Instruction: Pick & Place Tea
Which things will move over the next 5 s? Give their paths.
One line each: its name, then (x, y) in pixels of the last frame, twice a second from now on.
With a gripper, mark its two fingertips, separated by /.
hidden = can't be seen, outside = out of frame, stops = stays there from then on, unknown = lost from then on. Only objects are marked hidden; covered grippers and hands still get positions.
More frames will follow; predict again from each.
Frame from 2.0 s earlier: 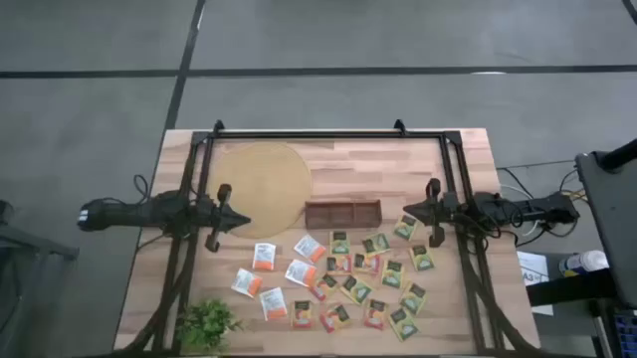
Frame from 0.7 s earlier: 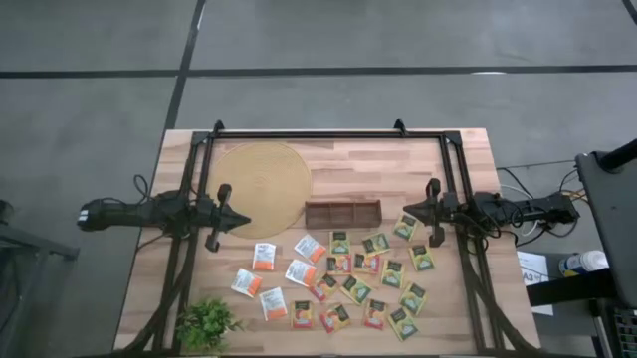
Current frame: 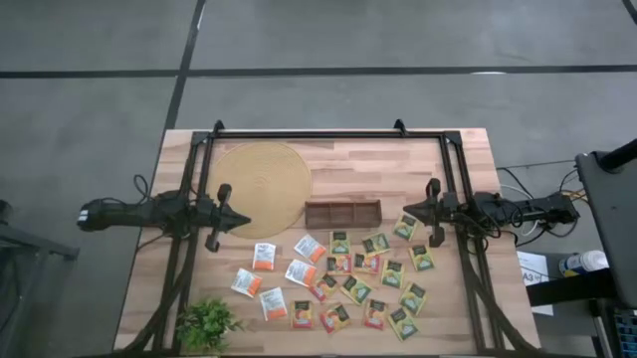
robot's right gripper: (403, 208)/(403, 208) (403, 208)/(403, 208) (414, 197)/(414, 197) (439, 178)/(439, 178) (446, 153)/(446, 153) (406, 143)/(406, 143) (388, 125)/(388, 125) (381, 129)/(381, 129) (405, 134)/(405, 134) (406, 161)/(406, 161) (413, 192)/(413, 191)

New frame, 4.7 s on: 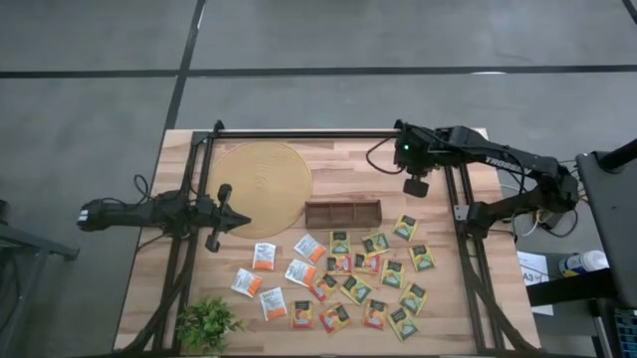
robot's right gripper: (409, 167)/(409, 167) (416, 203)/(417, 199) (410, 219)/(411, 210) (410, 224)/(412, 213) (409, 229)/(411, 218) (401, 224)/(407, 214) (404, 224)/(410, 215) (405, 226)/(411, 217) (407, 221)/(407, 221) (402, 202)/(402, 202) (384, 175)/(384, 175)

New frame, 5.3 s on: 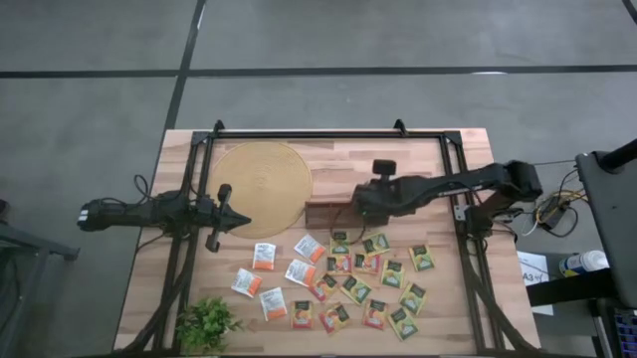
robot's right gripper: (370, 186)/(370, 186) (366, 192)/(366, 192) (369, 197)/(369, 197) (368, 197)/(368, 197) (369, 198)/(369, 197) (371, 202)/(372, 194) (368, 198)/(369, 191) (375, 201)/(376, 196) (397, 225)/(397, 220) (415, 253)/(413, 244) (420, 253)/(419, 243)

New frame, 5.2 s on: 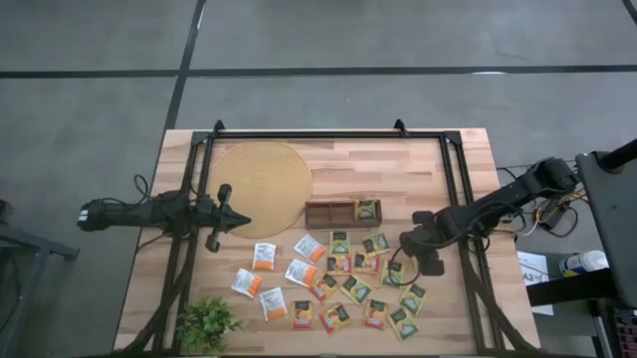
robot's right gripper: (418, 255)/(417, 245) (417, 256)/(416, 246) (417, 254)/(416, 247) (416, 243)/(416, 243) (390, 219)/(390, 219) (370, 198)/(370, 198) (364, 200)/(364, 200) (363, 201)/(363, 201) (363, 203)/(364, 199) (365, 199)/(366, 191) (390, 202)/(391, 193)

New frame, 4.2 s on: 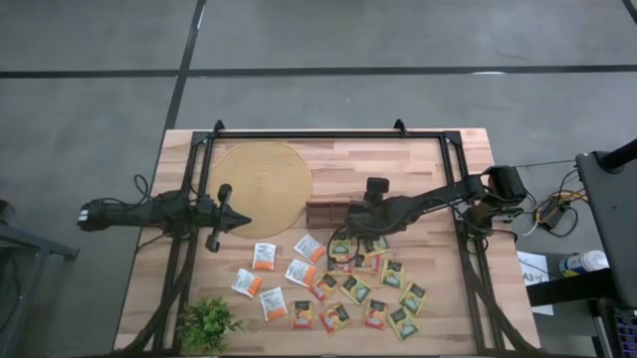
robot's right gripper: (363, 204)/(365, 196) (374, 192)/(376, 184) (390, 216)/(390, 206) (395, 242)/(395, 232) (397, 269)/(396, 259) (394, 273)/(393, 264) stops

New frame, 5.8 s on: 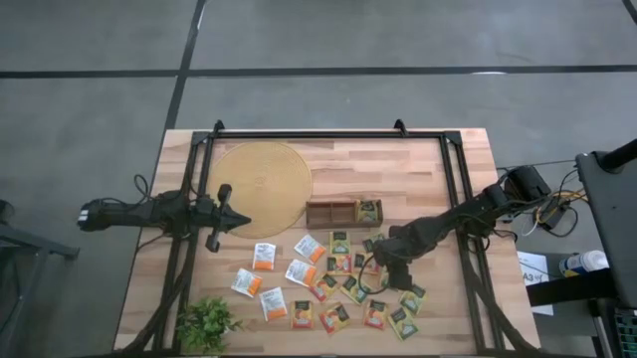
robot's right gripper: (390, 270)/(390, 261) (391, 269)/(391, 260) (392, 266)/(392, 266) (394, 261)/(394, 261) (394, 269)/(394, 266) (396, 275)/(396, 262) (394, 276)/(394, 262) (399, 273)/(398, 260) (398, 273)/(397, 262) (396, 267)/(396, 267) (390, 248)/(390, 248)

